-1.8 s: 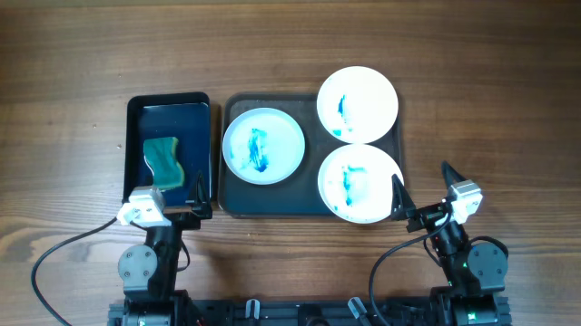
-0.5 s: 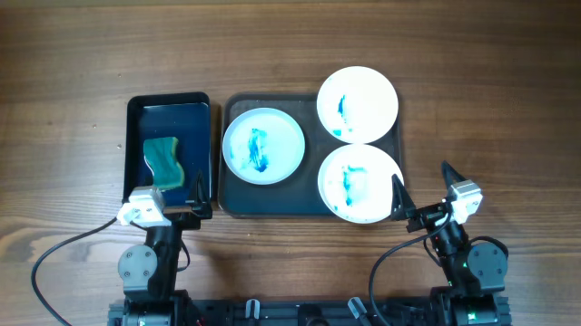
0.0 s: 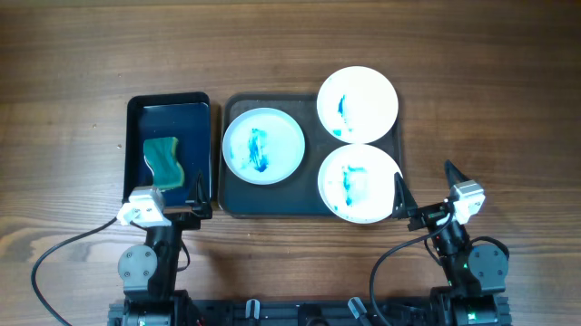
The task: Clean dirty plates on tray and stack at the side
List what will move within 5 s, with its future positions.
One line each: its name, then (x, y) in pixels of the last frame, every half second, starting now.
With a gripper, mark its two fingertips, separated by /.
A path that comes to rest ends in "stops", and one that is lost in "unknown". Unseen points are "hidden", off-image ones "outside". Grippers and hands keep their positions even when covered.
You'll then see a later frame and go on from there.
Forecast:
green sponge: (163, 164) (163, 164) (163, 164) (163, 164) (163, 164) (163, 164) (163, 164) (163, 165) (165, 166) (200, 135) (243, 147)
robot's left gripper: (150, 175)/(196, 171) (152, 176)/(197, 171) (131, 134)/(182, 125) (162, 112)/(209, 99) (151, 113)/(200, 99) (136, 123)/(184, 103) (133, 155)/(173, 132) (153, 167)/(179, 155) (167, 168)/(167, 168) (184, 135)/(185, 135) (249, 150)/(249, 150)
robot's right gripper: (398, 173)/(444, 162) (395, 172)/(440, 160) (380, 120)/(421, 106) (361, 88)/(394, 77) (296, 140)/(321, 137) (299, 140)/(311, 140) (299, 146)/(300, 146) stops

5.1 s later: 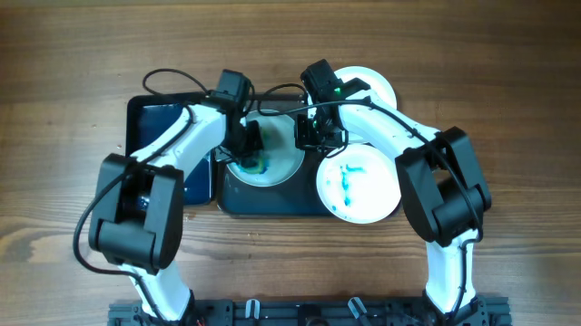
green sponge: (251, 151) (269, 155) (268, 154) (263, 146) (279, 150) (271, 148) (274, 145) (251, 149) (281, 149) (232, 129) (190, 117)
light blue plate: (264, 149) (267, 149) (263, 146) (262, 140) (262, 143) (262, 148) (262, 146) (261, 148) (265, 139) (261, 136) (267, 151)
robot's left gripper: (252, 154)/(253, 154) (281, 162)/(281, 162) (261, 157)/(261, 157) (268, 152)/(268, 152) (256, 155)/(257, 155) (258, 132)/(258, 132) (283, 157)/(283, 157) (244, 152)/(244, 152) (274, 155)/(275, 155) (226, 130)/(226, 130) (179, 116)/(179, 116)

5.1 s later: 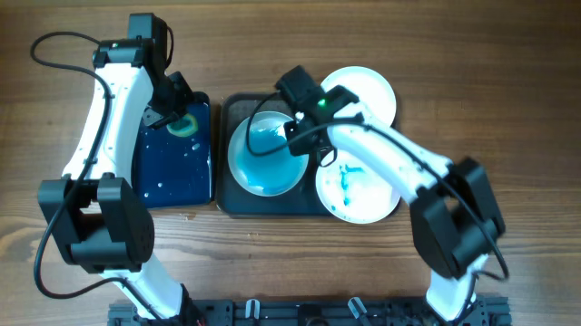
green sponge: (182, 115) (182, 115) (182, 114) (183, 119) (195, 117) (206, 115) (209, 114) (209, 114) (209, 114) (209, 114) (211, 121)
light blue plate: (268, 154) (293, 107) (290, 112) (285, 141) (358, 141) (430, 141) (444, 142) stops
white plate: (359, 183) (359, 183) (359, 183) (359, 183) (359, 183) (359, 183) (359, 183) (356, 188) (318, 182) (257, 165) (255, 164)
robot's left gripper: (179, 116)/(179, 116) (179, 114)/(179, 114) (179, 113)/(179, 113) (182, 119)/(183, 118) (208, 115)/(208, 115) (208, 114)/(208, 114) (209, 112)/(209, 112) (209, 112)/(209, 112) (209, 112)/(209, 112) (209, 112)/(209, 112) (210, 117)/(210, 116)
robot's right gripper: (307, 142)/(308, 142) (331, 104)/(331, 104) (309, 106)/(309, 106) (325, 118)/(325, 117) (501, 124)/(501, 124) (475, 157)/(484, 166) (421, 164)/(433, 170) (391, 194)/(401, 196) (380, 184)/(380, 184) (297, 166)/(298, 166) (290, 163)/(296, 164)

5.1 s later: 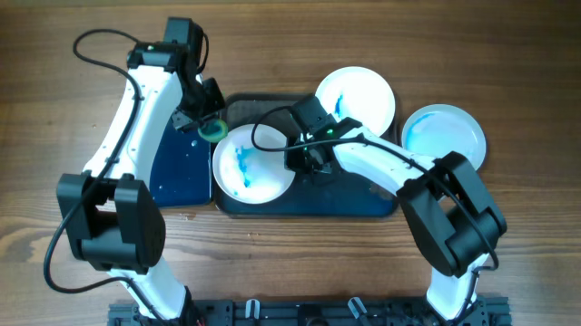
green sponge: (212, 122) (242, 152) (265, 165) (260, 158) (264, 159) (258, 151) (276, 142) (252, 156) (259, 161) (262, 160) (231, 127)
white plate: (254, 164) (263, 159) (271, 158) (265, 150) (266, 153) (260, 149) (258, 154) (256, 168) (257, 163) stops
robot's left gripper: (211, 120)/(212, 120) (248, 157)/(248, 157) (269, 168)/(269, 168) (253, 156)/(253, 155) (269, 161)/(269, 161) (256, 157)/(256, 157) (267, 139)/(267, 139) (252, 168)/(252, 168) (248, 163)/(249, 163) (264, 169)/(265, 169) (242, 162)/(242, 162)
robot's right gripper: (293, 164)/(294, 164) (305, 162)/(305, 162) (310, 159)/(311, 159) (303, 158)/(303, 158) (304, 157)/(304, 157) (297, 161)/(297, 161) stops

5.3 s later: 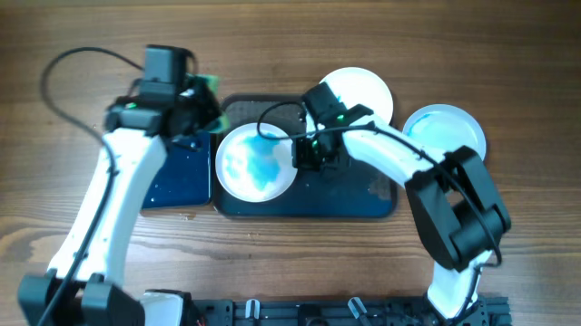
green sponge: (210, 104) (203, 107) (204, 107) (204, 108) (204, 109) (205, 111) stops
white plate: (257, 163) (284, 163) (281, 165) (278, 167) (272, 170) (264, 177) (255, 184) (263, 185) (309, 150) (295, 128) (296, 136)
robot's left gripper: (209, 110)/(209, 110) (202, 112)/(202, 112) (202, 112)/(203, 112) (202, 113)/(203, 113) (202, 113)/(203, 113) (202, 113)/(203, 113) (202, 116)/(203, 116) stops
robot's right gripper: (297, 166)/(297, 166) (332, 149)/(332, 149) (320, 128)/(320, 128) (306, 138)/(306, 138) (299, 154)/(300, 154) (285, 175)/(299, 175) (289, 183)/(296, 184) (307, 178)/(307, 178) (343, 135)/(344, 135) (323, 116)/(323, 115) (316, 120)/(316, 120)

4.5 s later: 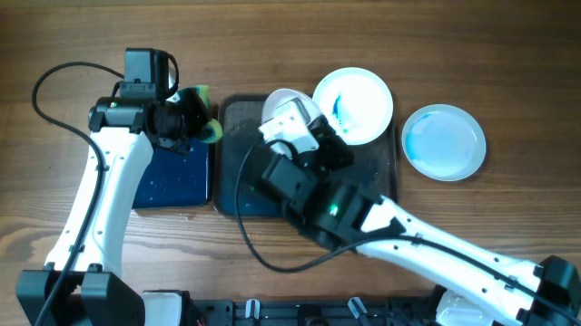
white plate: (295, 128) (296, 136) (322, 153) (421, 139) (445, 142) stops
white plate: (352, 106) (352, 106) (352, 106) (352, 106) (352, 106) (352, 106) (352, 106) (349, 107) (337, 120) (290, 158) (290, 158)
robot's right gripper: (323, 116)/(323, 115) (316, 120)/(316, 120) (345, 122)/(345, 122) (514, 129)/(515, 130) (478, 147)/(491, 156) (396, 91)/(416, 94) (375, 115)/(389, 117) (380, 117)/(395, 121) (376, 131)/(377, 131) (327, 156)/(339, 154) (314, 138)/(326, 132)

